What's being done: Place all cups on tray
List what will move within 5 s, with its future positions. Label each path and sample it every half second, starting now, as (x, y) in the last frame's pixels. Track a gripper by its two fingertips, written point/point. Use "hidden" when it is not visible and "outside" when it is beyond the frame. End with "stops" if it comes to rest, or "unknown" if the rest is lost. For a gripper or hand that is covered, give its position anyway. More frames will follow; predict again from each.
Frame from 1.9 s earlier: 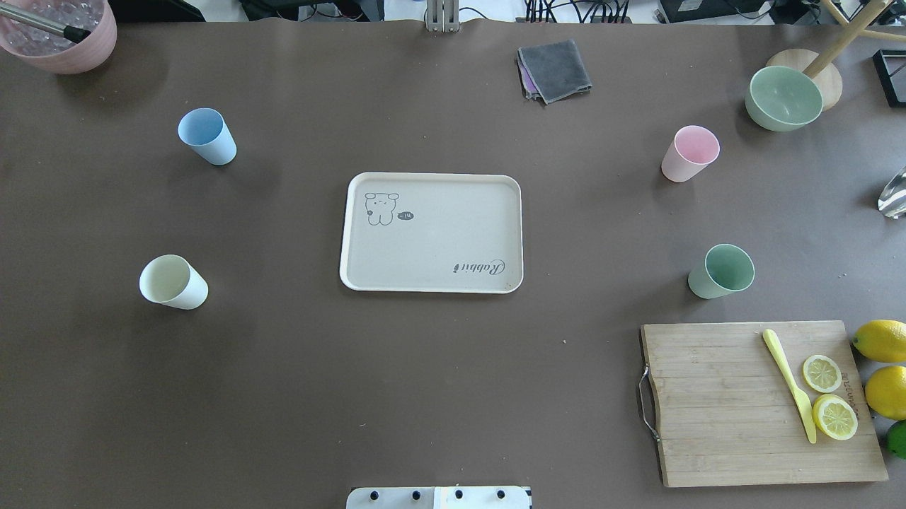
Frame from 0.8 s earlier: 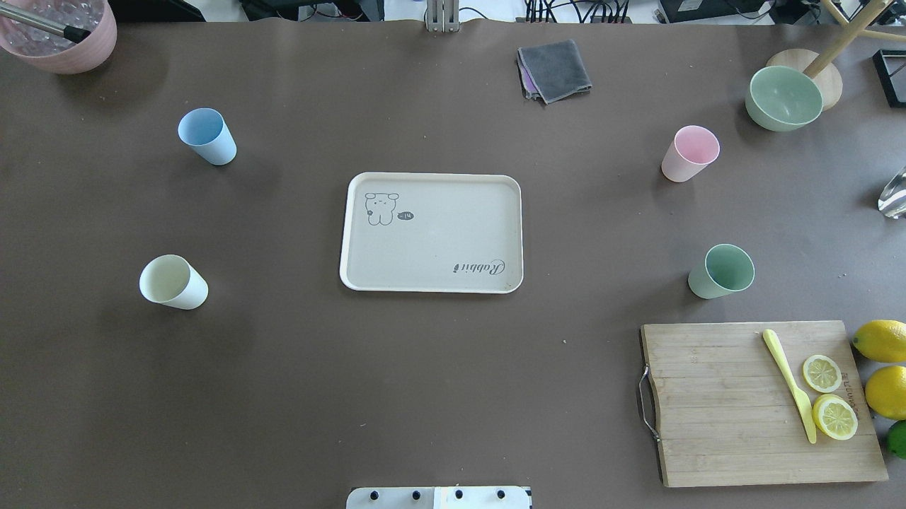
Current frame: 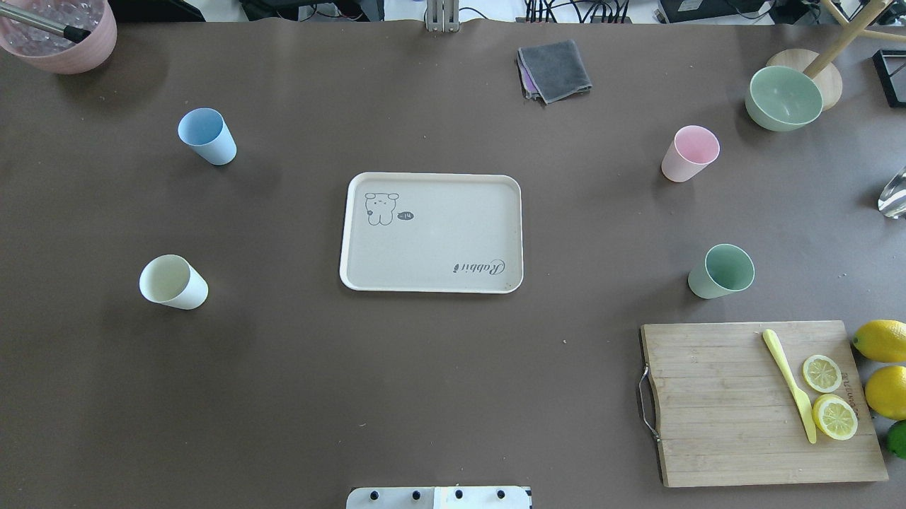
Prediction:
green cup: (722, 271) (722, 271) (722, 271) (722, 271) (722, 271) (722, 271) (722, 271) (718, 267) (675, 237) (599, 219) (552, 220)
robot's left gripper: outside outside outside outside outside outside/(1, 200) outside/(8, 191) (9, 191)/(55, 190) (89, 215)/(136, 212) (137, 264)/(180, 264) (168, 282)/(186, 283)
robot's right gripper: outside outside (905, 224)/outside (849, 227)/(896, 221) (763, 246)/(807, 241) (736, 259)/(778, 253) (731, 269)/(768, 263) (740, 268)/(744, 267) (698, 240)/(699, 240) (614, 216)/(616, 216) (561, 226)/(562, 226)

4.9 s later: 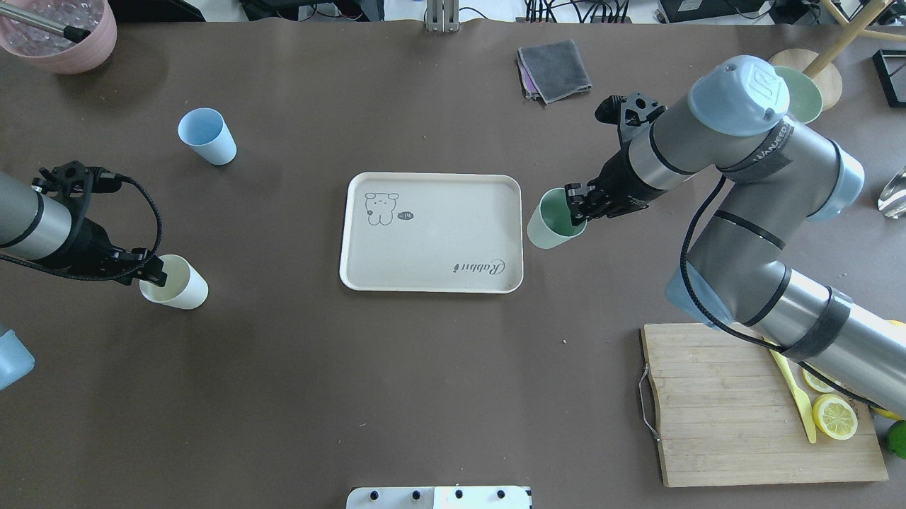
green cup: (556, 218) (522, 235) (502, 249) stops
cream cup: (173, 281) (205, 271) (284, 235) (348, 241) (384, 245) stops
pink cup: hidden hidden (689, 153) (689, 153) (689, 153) (689, 153) (680, 150) (663, 144) (629, 145) (561, 160) (493, 176)
blue cup: (207, 136) (207, 136) (207, 136) (207, 136) (207, 136) (207, 136) (207, 136) (207, 136) (211, 134) (223, 129) (236, 124)
robot's left gripper: (162, 281)/(186, 283) (218, 262)/(219, 262) (324, 232)/(325, 232) (369, 242)/(371, 242) (338, 220)/(377, 218) (282, 181)/(331, 179) (240, 157)/(288, 158) (159, 121)/(207, 127) (153, 123)/(198, 127) (193, 148)/(220, 150) (224, 138)/(226, 138)
robot's right gripper: (565, 224)/(567, 224) (531, 244)/(533, 244) (514, 250)/(528, 250) (562, 196)/(610, 199) (662, 148)/(712, 148) (699, 142)/(748, 142) (702, 153)/(746, 153) (698, 161)/(722, 161) (635, 140)/(637, 140) (544, 160)/(546, 161) (507, 183)/(508, 183)

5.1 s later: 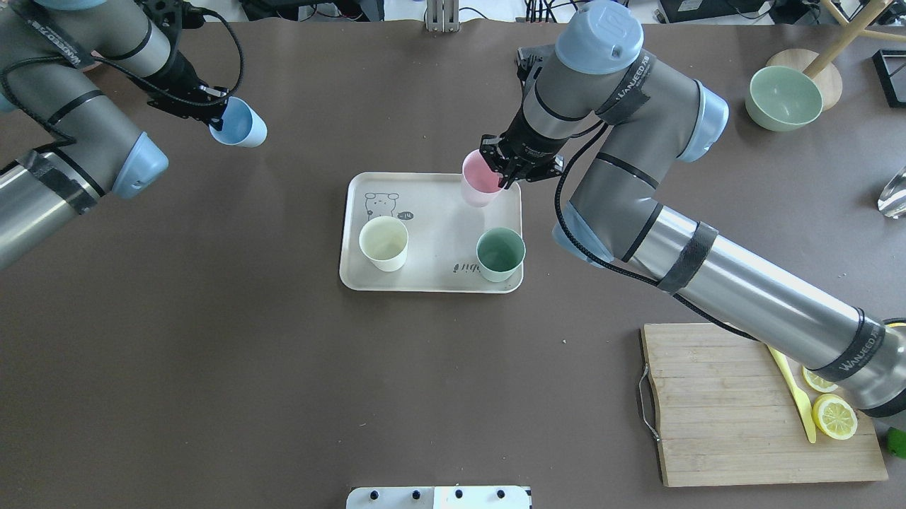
blue cup: (238, 123) (292, 147) (346, 171) (386, 189) stops
robot's left gripper: (231, 134)/(233, 134) (314, 153)/(315, 153) (372, 198)/(374, 198) (322, 177)/(353, 173) (186, 159)/(230, 160) (22, 156)/(65, 169) outside outside stops
robot's right gripper: (505, 185)/(506, 186) (487, 187)/(515, 193) (510, 176)/(561, 187) (542, 173)/(593, 184) (620, 173)/(672, 179) (760, 183)/(812, 180) (845, 188)/(897, 182) (869, 187)/outside stops

